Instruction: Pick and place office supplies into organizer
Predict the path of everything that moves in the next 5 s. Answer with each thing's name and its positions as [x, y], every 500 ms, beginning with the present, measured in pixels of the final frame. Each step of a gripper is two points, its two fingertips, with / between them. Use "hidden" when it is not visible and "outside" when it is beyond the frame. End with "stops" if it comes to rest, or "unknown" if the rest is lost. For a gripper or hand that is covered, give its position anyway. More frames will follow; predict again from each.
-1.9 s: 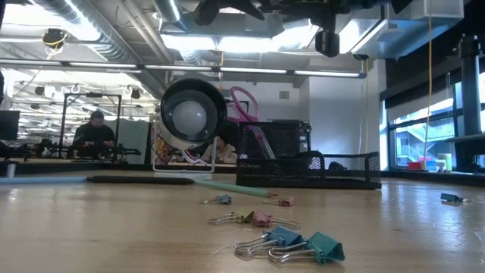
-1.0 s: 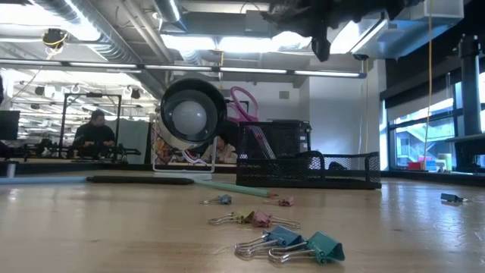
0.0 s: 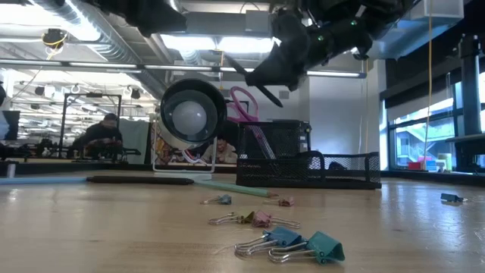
black pen: [254, 80] [252, 103] [257, 117] [262, 125] [270, 145] stops
white and black desk lamp: [192, 123] [192, 123] [192, 123] [192, 123] [192, 123] [192, 123] [192, 123] [192, 123] [192, 125] [192, 128] [192, 134]
robot's left gripper: [187, 29]/[186, 24] [187, 30]/[186, 25] [187, 31]/[186, 26] [187, 31]/[186, 26] [187, 31]/[186, 25] [187, 31]/[186, 25] [181, 40]/[179, 34] [142, 70]/[136, 60] [89, 147]/[85, 144] [64, 171]/[60, 172] [50, 185]/[47, 188]
robot's right gripper: [246, 83]/[247, 84] [248, 109]/[249, 110] [258, 122]/[258, 122] [259, 123]/[259, 124] [260, 124]/[261, 126] [272, 93]/[273, 96] [299, 78]/[301, 82] stops

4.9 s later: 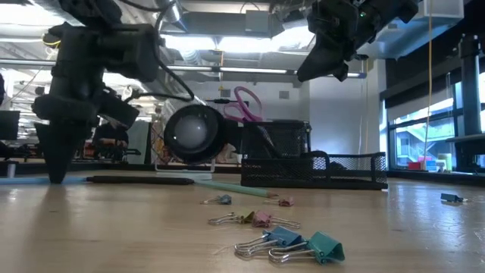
light blue pen: [39, 180] [39, 180] [39, 180] [40, 174] [49, 126] [105, 45] [237, 31] [269, 43] [271, 70] [272, 97] [275, 115]
robot's left gripper: [54, 182]/[52, 184] [49, 186]/[47, 188] [46, 187]/[45, 188] [45, 186]/[45, 186] [54, 135]/[53, 134] [173, 16]/[172, 14] [241, 8]/[241, 7] [270, 36]/[271, 35] [277, 75]/[278, 75] [275, 95]/[275, 94] [271, 105]/[272, 103]
robot's right gripper: [297, 76]/[298, 80] [297, 76]/[298, 80] [297, 76]/[298, 80] [297, 76]/[298, 80] [298, 76]/[299, 80] [297, 75]/[298, 79] [307, 75]/[308, 79] [314, 65]/[315, 69] [317, 68]/[318, 72] stops

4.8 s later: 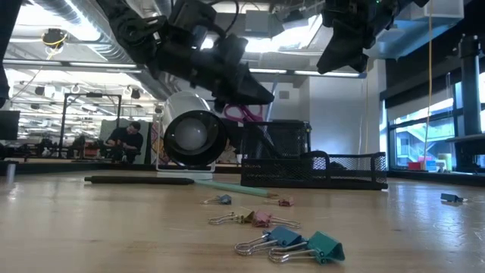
light blue pen: [271, 107] [281, 126] [286, 137] stops
mint green pencil: [229, 187] [229, 187] [229, 187] [229, 187] [229, 187] [229, 187] [229, 187] [227, 187] [217, 187] [185, 188] [176, 189]
black pen: [139, 180] [139, 180] [139, 180] [139, 180] [139, 180] [139, 180] [139, 180] [139, 180] [136, 180] [119, 180] [107, 180]
small blue binder clip: [219, 200] [219, 200] [219, 200] [219, 200] [219, 200] [219, 200] [219, 200] [219, 200] [216, 200] [201, 202] [200, 201]
robot's left gripper: [272, 102]/[273, 101] [272, 104]/[273, 102] [276, 75]/[277, 71] [252, 69]/[246, 63] [232, 65]/[222, 63] [238, 109]/[227, 112] [229, 160]/[212, 167] [227, 186]/[211, 193] [216, 192]/[204, 196] [169, 202]/[153, 205] [154, 204]/[138, 206]

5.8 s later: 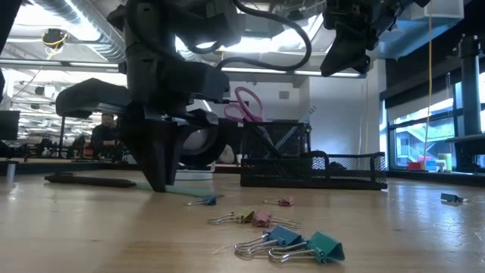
mint green pencil: [171, 190] [172, 185] [182, 164] [228, 102] [267, 47] [277, 23] [291, 15] [305, 7] [308, 8] [310, 9] [311, 10]
black pen: [90, 181] [78, 182] stops
robot's left gripper: [150, 203]/[144, 205] [151, 201]/[149, 202] [182, 166]/[181, 166] [224, 105]/[223, 105] [258, 46]/[257, 47] [267, 25]/[266, 26] [295, 4]/[294, 5] [302, 3]/[301, 5] stops
robot's right gripper: [321, 71]/[322, 75] [321, 71]/[322, 75] [321, 71]/[322, 75] [320, 69]/[323, 74] [302, 50]/[305, 57] [288, 3]/[292, 30] outside/[285, 4] outside outside outside outside

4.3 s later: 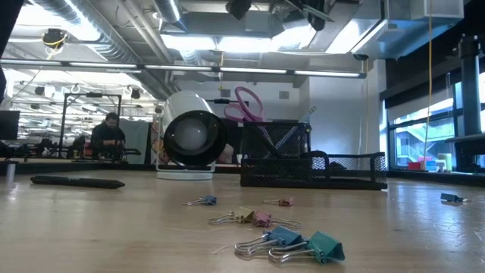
mint green pencil: [309, 9] [311, 10] [312, 10] [303, 24] [286, 46] [269, 68] [261, 87] [262, 112] [268, 123] stops
black mesh desk organizer: [308, 159] [308, 159] [308, 159] [308, 159] [308, 159] [308, 159] [308, 159] [308, 159] [314, 160] [319, 160] [319, 160]
pink-handled scissors: [255, 126] [255, 126] [255, 126] [255, 126] [255, 126] [255, 126] [255, 126] [255, 126] [261, 126] [266, 126] [268, 126]
robot's left gripper: [304, 5]/[303, 6] [304, 5]/[303, 6] outside/[304, 4] [301, 4]/[294, 17] [252, 22]/[249, 22] [218, 33]/[217, 28] [198, 28]/[198, 22] [197, 28]/[197, 22] stops
robot's right gripper: outside outside outside outside outside/[274, 0] [244, 35]/[244, 36] [224, 62]/[224, 62] [229, 76]/[229, 76] [238, 96]/[238, 97] stops

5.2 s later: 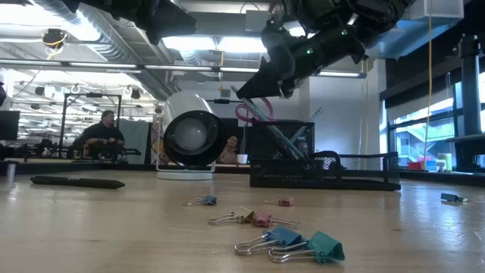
robot's left gripper: [196, 31]/[196, 25] [196, 31]/[196, 25] [196, 31]/[196, 25] [196, 31]/[196, 25] [186, 39]/[182, 35] [121, 70]/[108, 66] [75, 129]/[49, 125] [69, 161]/[44, 161] [57, 179]/[32, 180] [48, 187]/[29, 188] [48, 187]/[40, 188]
robot's right gripper: [238, 97]/[238, 98] [235, 105]/[236, 105] [237, 110]/[238, 111] [236, 99]/[240, 103] [264, 36]/[268, 46] [277, 35]/[280, 45] [278, 41]/[282, 50] [281, 47]/[284, 55] stops

